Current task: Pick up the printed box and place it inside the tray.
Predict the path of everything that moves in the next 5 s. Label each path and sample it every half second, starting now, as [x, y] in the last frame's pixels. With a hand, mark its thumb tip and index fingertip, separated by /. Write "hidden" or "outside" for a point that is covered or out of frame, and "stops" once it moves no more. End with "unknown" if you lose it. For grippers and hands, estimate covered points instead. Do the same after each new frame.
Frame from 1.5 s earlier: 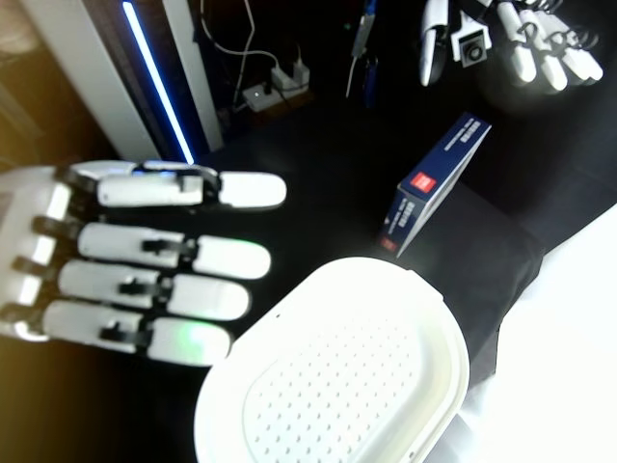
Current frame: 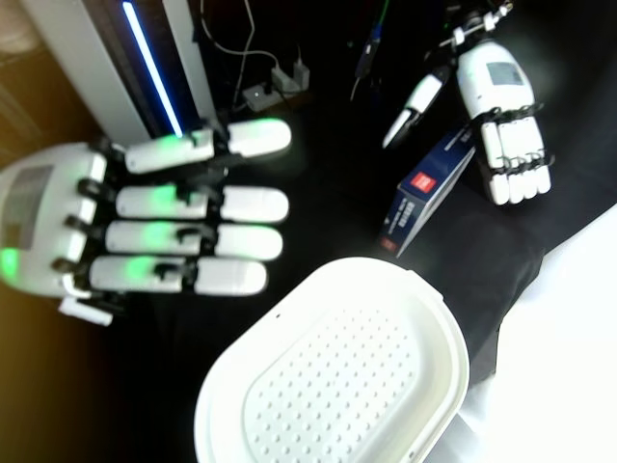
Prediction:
printed calculator box: [435, 184] [428, 187] [420, 190] [436, 145] [412, 150] [388, 154] [364, 159] [348, 158] [344, 160] [336, 170] [315, 188]
left robot hand: [224, 162]/[286, 134] [226, 159]/[286, 121] [228, 156]/[286, 108] [222, 148]/[284, 91] [248, 138]/[328, 107] [274, 128]/[372, 123] [300, 119]/[416, 139] [298, 127]/[398, 154] [299, 139]/[371, 178] [291, 145]/[362, 185] [274, 157]/[340, 195]
right robot hand: [387, 145]/[500, 200] [407, 140]/[478, 194] [428, 135]/[455, 189] [439, 85]/[471, 146] [422, 92]/[448, 159] [406, 99]/[424, 171] [389, 106]/[400, 184] [381, 106]/[389, 182] [372, 101]/[403, 190] [362, 92]/[445, 189] [359, 84]/[481, 163]

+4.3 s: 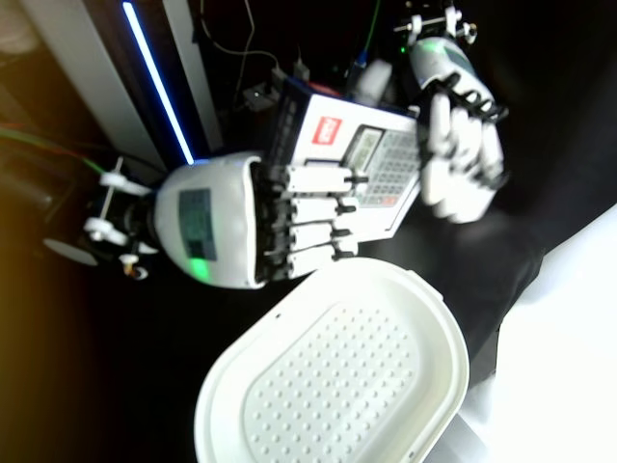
printed calculator box: [345, 162] [323, 181] [301, 199] [280, 218] [271, 292] [297, 278] [322, 264] [345, 307] [366, 389] [368, 403] [366, 400]
left robot hand: [297, 141]/[370, 181] [281, 152]/[349, 191] [265, 164]/[327, 201] [249, 176]/[306, 210] [258, 212]/[314, 216] [269, 220]/[352, 221] [280, 228]/[390, 227] [284, 228]/[402, 222] [284, 221]/[398, 211] [267, 196]/[365, 174] [245, 165]/[325, 131]
right robot hand: [363, 95]/[431, 200] [360, 87]/[467, 173] [357, 80]/[502, 147] [354, 72]/[538, 121] [374, 47]/[532, 124] [374, 53]/[524, 130] [375, 59]/[515, 135] [374, 65]/[509, 139] [373, 70]/[505, 143] [367, 68]/[511, 127] [359, 64]/[518, 106]

